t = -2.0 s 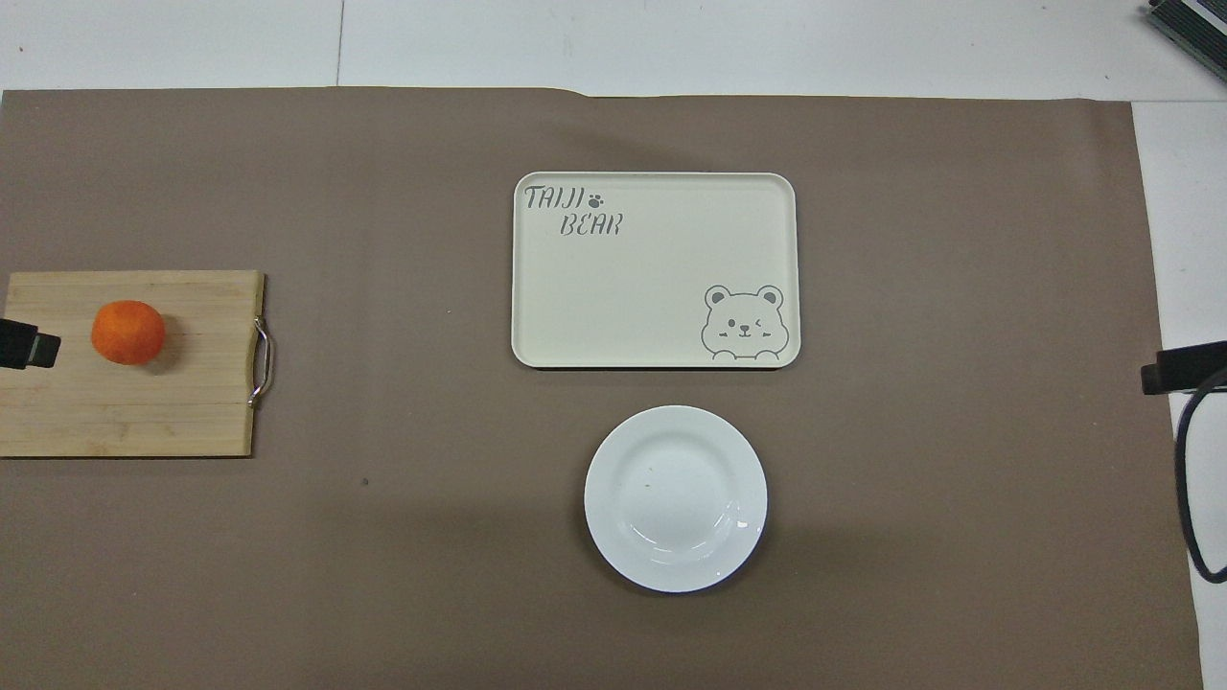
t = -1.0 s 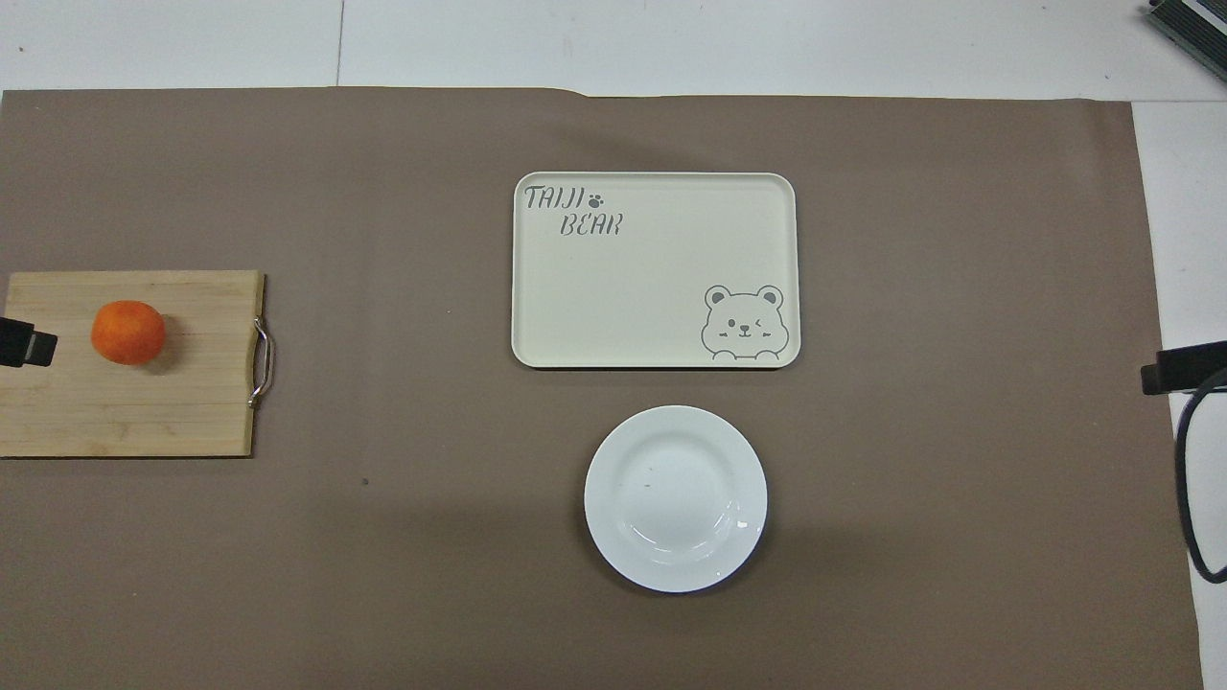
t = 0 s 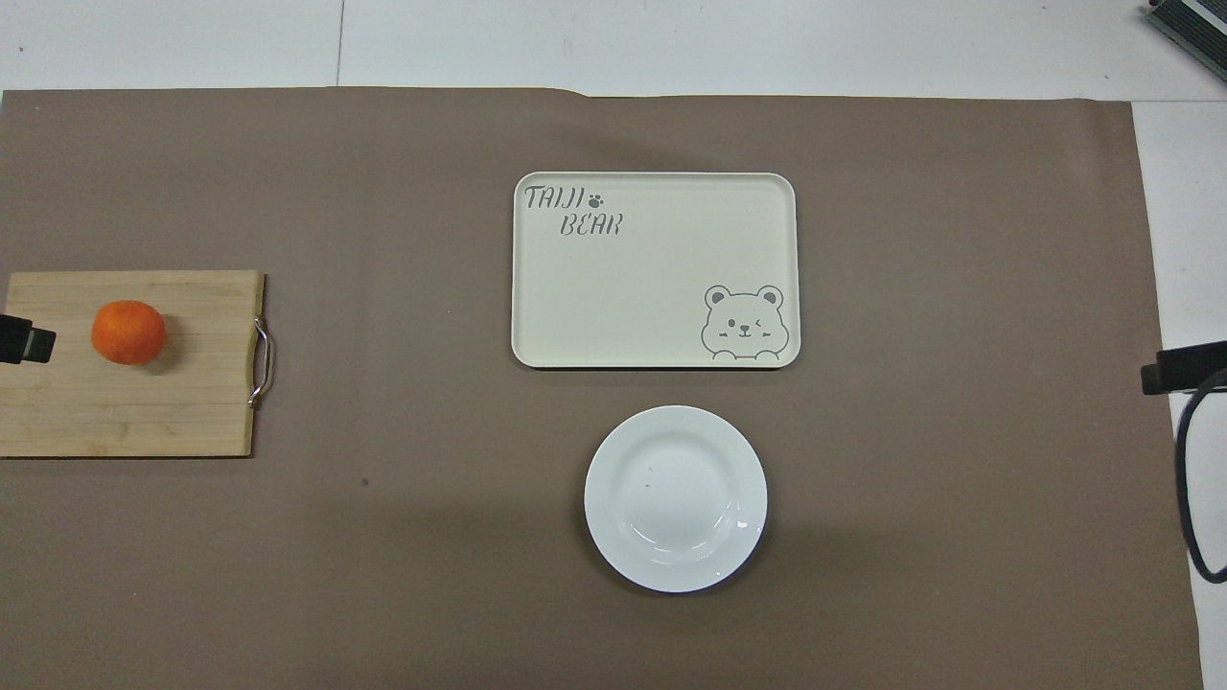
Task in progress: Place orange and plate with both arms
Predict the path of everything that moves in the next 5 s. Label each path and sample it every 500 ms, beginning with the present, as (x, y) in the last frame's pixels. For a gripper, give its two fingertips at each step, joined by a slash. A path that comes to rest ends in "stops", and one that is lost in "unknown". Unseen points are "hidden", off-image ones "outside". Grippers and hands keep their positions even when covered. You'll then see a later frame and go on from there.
orange: (127, 332) (127, 332) (127, 332) (127, 332) (127, 332) (127, 332) (127, 332) (127, 332) (134, 334) (147, 343) (329, 357)
left gripper: (52, 347)/(29, 343) (54, 347)/(31, 343) (54, 347)/(31, 343) (51, 344)/(27, 340) (44, 339)/(19, 333) outside (38, 323)/(31, 322) (130, 333)/(137, 322) (157, 337)/(169, 330) (176, 345)/(185, 341) (365, 355)/(375, 351)

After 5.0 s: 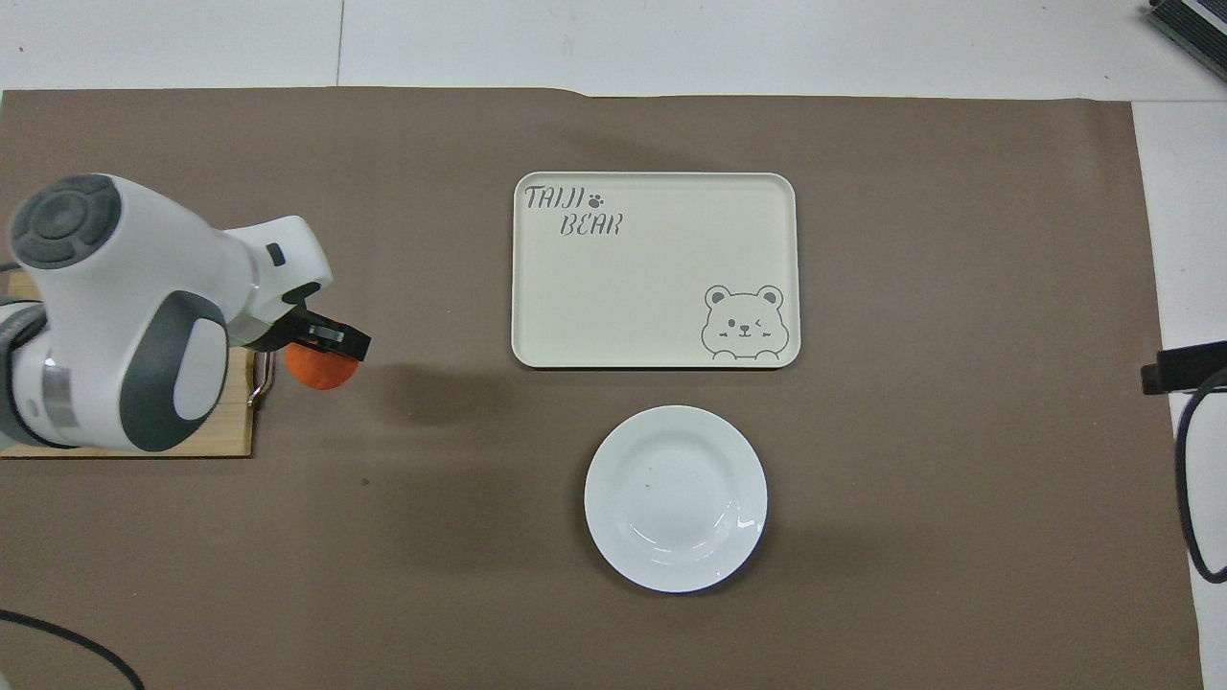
orange: (320, 355) (488, 398) (644, 462) hidden (715, 512) stops
left gripper: (357, 353)/(366, 349) (528, 394)/(539, 387) (686, 464)/(699, 461) (732, 507)/(743, 511) (713, 492)/(723, 493) (583, 412)/(592, 408) (394, 339)/(401, 333) (168, 338)/(153, 339) (67, 347)/(47, 346) (72, 349)/(51, 345) (62, 349)/(40, 345)
right gripper: (1143, 380)/(1160, 372) (1143, 380)/(1160, 372) (1143, 380)/(1160, 372) (1143, 380)/(1160, 372) (1143, 380)/(1160, 372) (1143, 380)/(1160, 372) (1143, 380)/(1160, 372) (1145, 380)/(1163, 372) (1158, 385)/(1175, 375) (1081, 389)/(1099, 381) (937, 379)/(950, 368)

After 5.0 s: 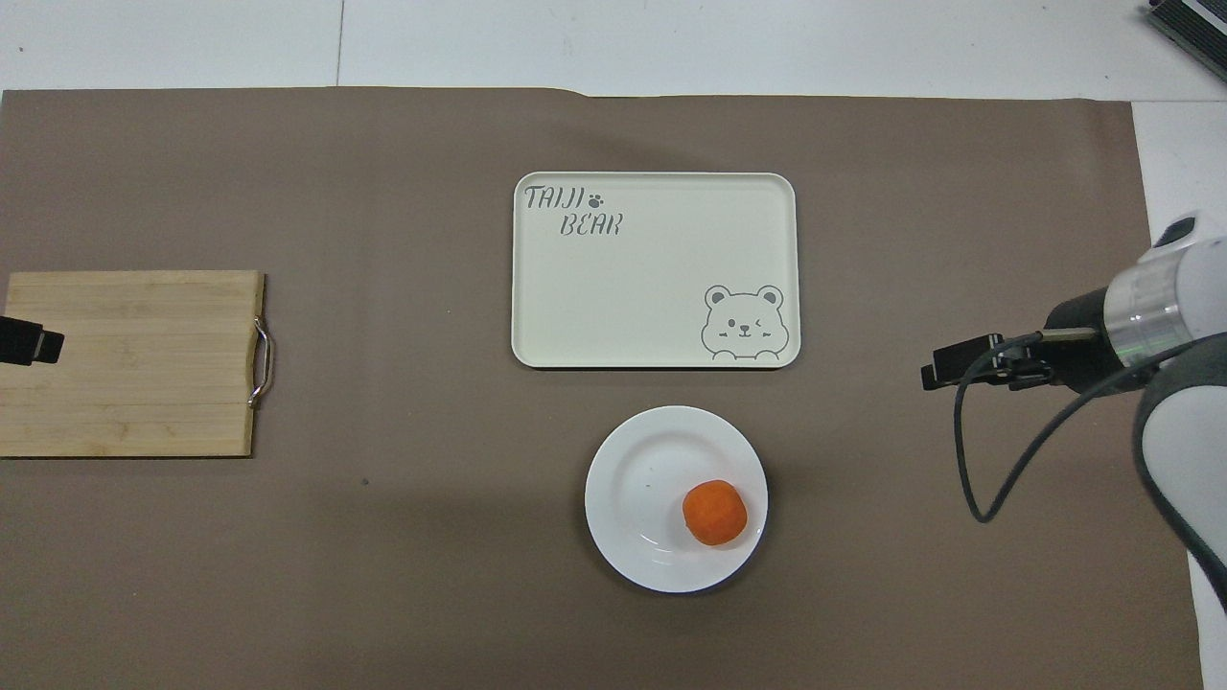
orange: (715, 512) (715, 512) (715, 512) (715, 512) (715, 512) (715, 512) (715, 512) (706, 496) (681, 453) (637, 454) (635, 440)
white round plate: (675, 498) (675, 498) (675, 498) (675, 498) (675, 498) (675, 498) (675, 498) (673, 497) (669, 494) (670, 484) (671, 467)
right gripper: (922, 378)/(936, 366) (844, 370)/(859, 358) (792, 385)/(812, 374) (762, 424)/(784, 412) (747, 458)/(766, 446) (736, 472)/(755, 460) (735, 477)/(748, 469) (741, 481)/(739, 481) (742, 481)/(740, 481) (742, 468)/(740, 468) (742, 448)/(740, 448)

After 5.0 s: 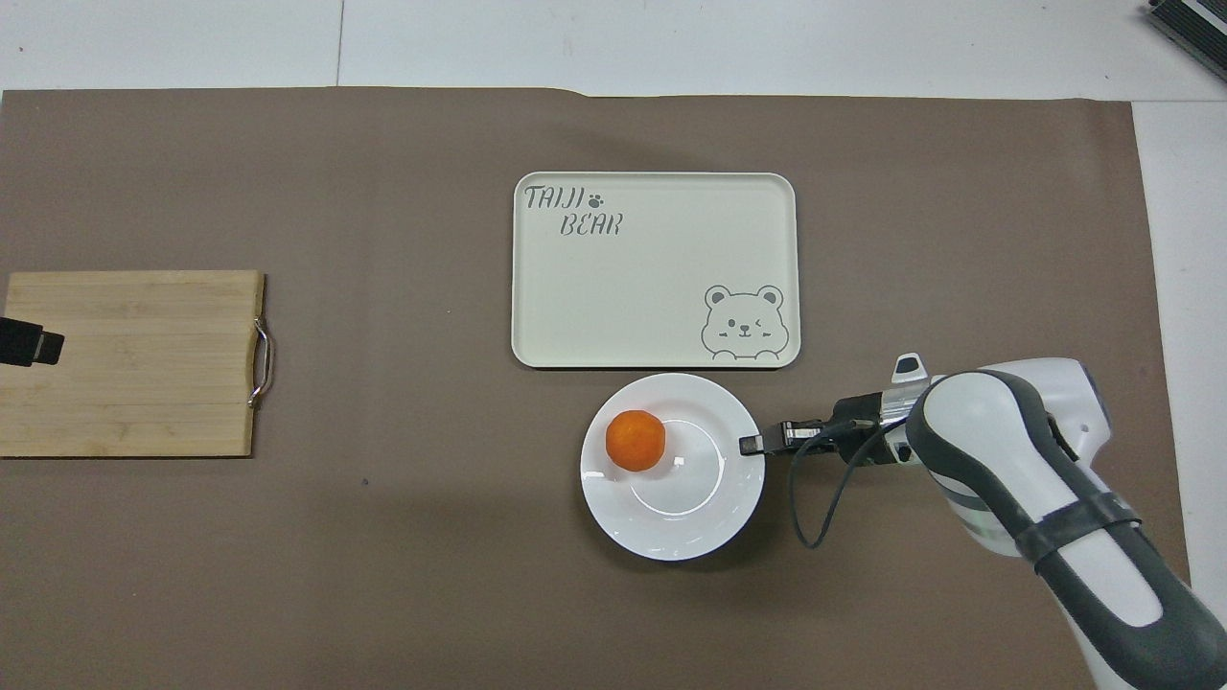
orange: (635, 439) (624, 447) (637, 374) (648, 285) (654, 234) (653, 234) (620, 239) (612, 271) (613, 253) stops
white round plate: (671, 466) (672, 447) (681, 396) (679, 319) (679, 270) (678, 266) (653, 265) stops
right gripper: (742, 447)/(740, 447) (747, 427)/(745, 427) (763, 386)/(761, 386) (759, 319)/(757, 319) (755, 272)/(753, 272) (749, 270)/(747, 270) (722, 267)/(720, 267) (719, 266)/(718, 265) (719, 253)/(740, 247) (766, 246)/(780, 239) (837, 273)/(844, 264)

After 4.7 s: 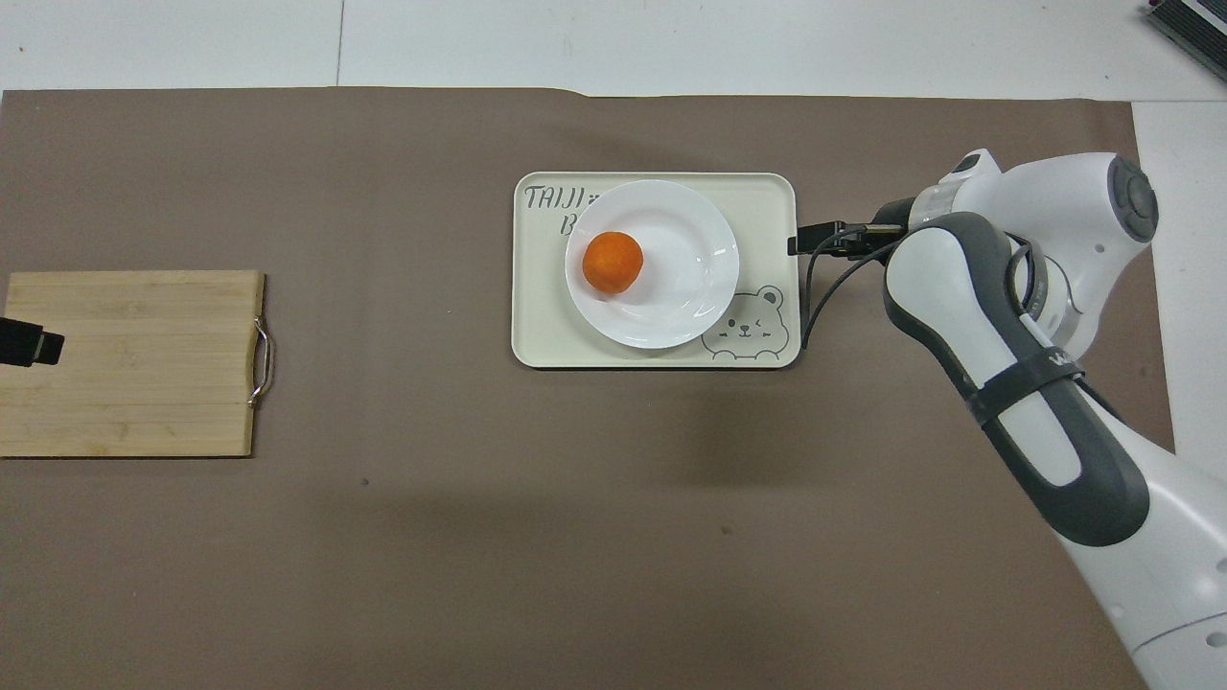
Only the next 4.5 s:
right gripper: (788, 245)/(800, 238) (863, 287)/(867, 278) (947, 314)/(956, 301) (1032, 341)/(1045, 324) (1093, 353)/(1109, 337) (1115, 373)/(1134, 361) (1124, 391)/(1143, 381) stops

